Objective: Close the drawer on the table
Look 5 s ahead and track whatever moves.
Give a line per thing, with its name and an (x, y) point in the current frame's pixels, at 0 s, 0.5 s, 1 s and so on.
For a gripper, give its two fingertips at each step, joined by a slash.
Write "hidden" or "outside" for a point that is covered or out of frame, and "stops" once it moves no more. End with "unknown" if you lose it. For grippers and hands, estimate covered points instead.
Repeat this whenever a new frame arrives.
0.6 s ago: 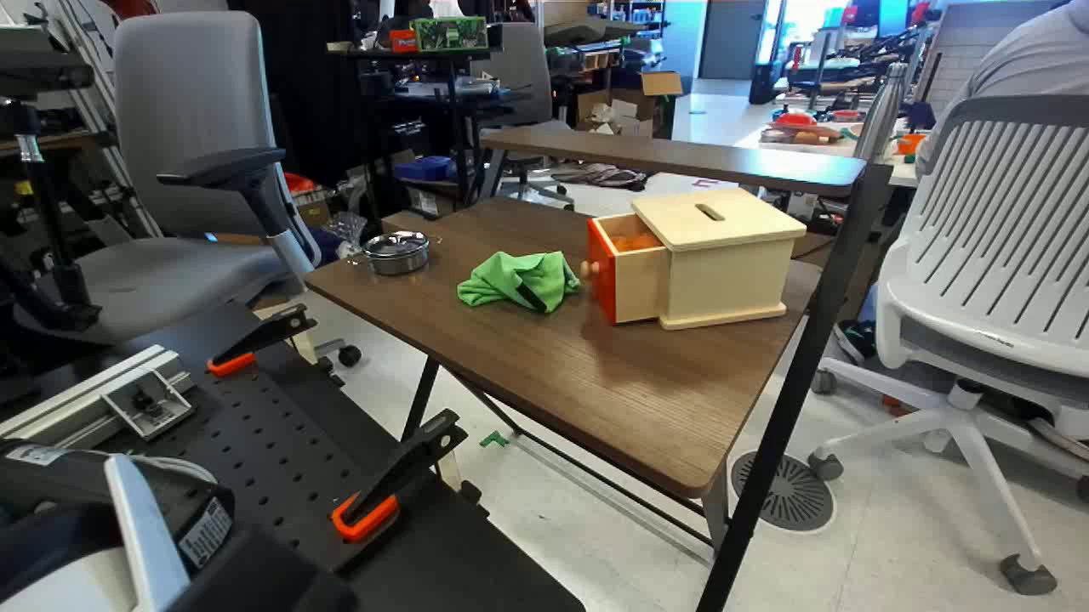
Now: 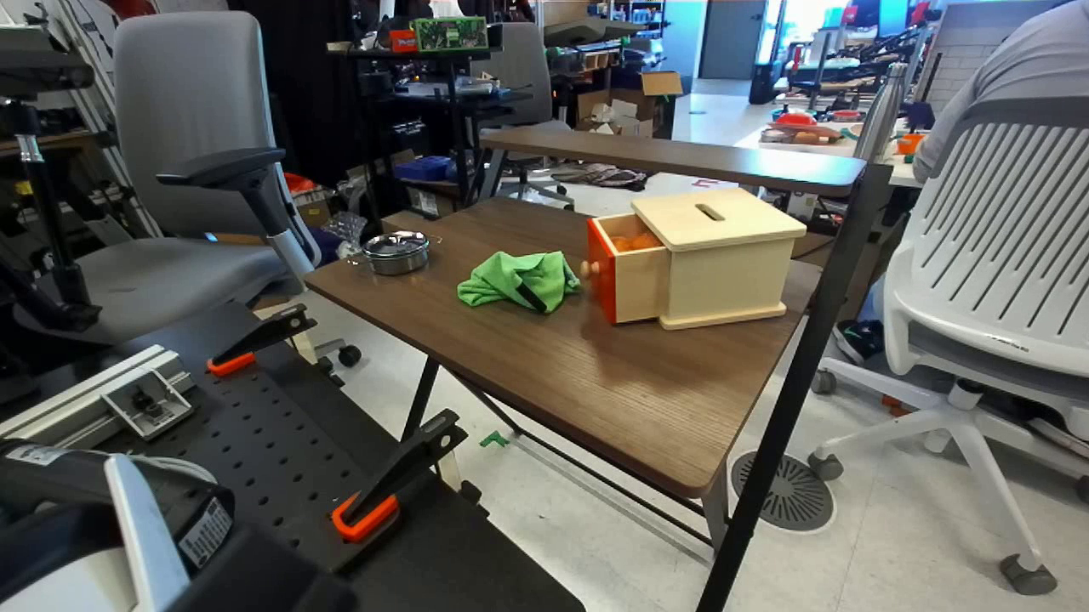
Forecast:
gripper: outside outside outside outside outside outside outside outside outside outside (439, 109)/(447, 85)

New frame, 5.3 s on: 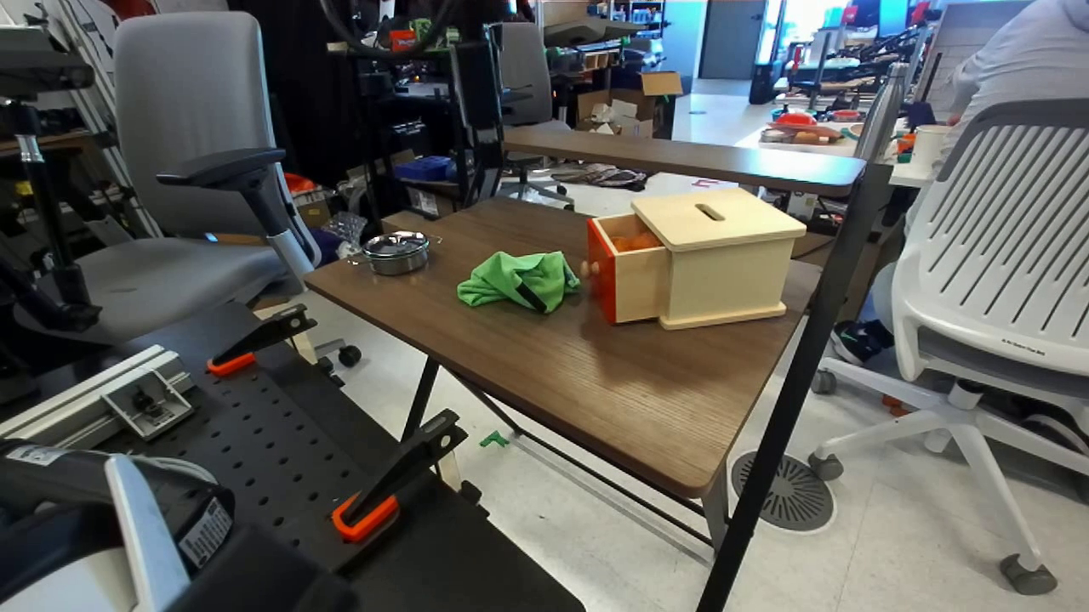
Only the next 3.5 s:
wooden drawer with red front: (653, 267) (653, 267) (656, 266) (664, 265) (684, 262) (704, 260) stops
gripper: (493, 166)/(495, 143) (540, 223)/(535, 200) (582, 246)/(574, 224) (600, 260)/(590, 239) (619, 257)/(608, 237) (643, 251)/(631, 231) (642, 251)/(630, 231) (609, 207)/(592, 194)

